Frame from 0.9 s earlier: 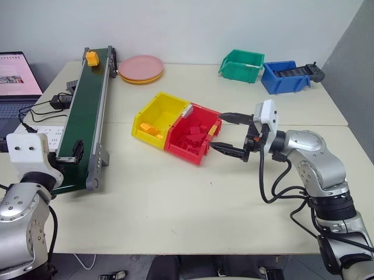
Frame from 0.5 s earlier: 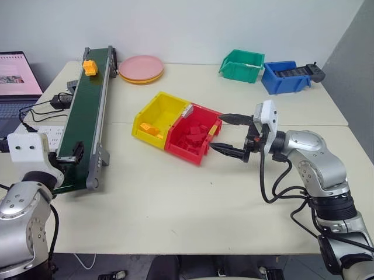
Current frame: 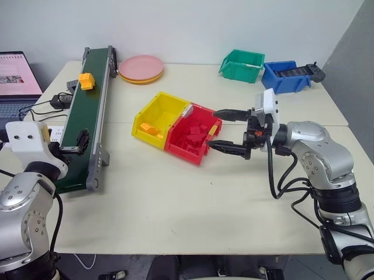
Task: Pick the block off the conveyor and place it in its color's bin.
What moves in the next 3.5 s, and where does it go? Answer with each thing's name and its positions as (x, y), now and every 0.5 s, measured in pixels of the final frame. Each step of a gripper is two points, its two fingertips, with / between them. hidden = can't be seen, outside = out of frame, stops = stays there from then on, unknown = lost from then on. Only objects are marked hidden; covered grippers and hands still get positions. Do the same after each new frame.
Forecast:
yellow-orange toy block: (87, 81) (82, 97) (77, 118) (72, 140) (74, 153) (104, 116) (158, 112) (171, 115)
left gripper: (53, 131)/(86, 130) (47, 126)/(81, 124) (52, 134)/(82, 130) (56, 142)/(84, 137) (67, 144)/(84, 141) (99, 104)/(117, 106) (156, 97)/(171, 104) (154, 92)/(176, 103)
right gripper: (212, 114)/(206, 143) (210, 116)/(206, 147) (209, 120)/(207, 153) (208, 125)/(208, 158) (208, 123)/(209, 158) (214, 117)/(214, 152) (228, 101)/(219, 132) (228, 101)/(218, 133)

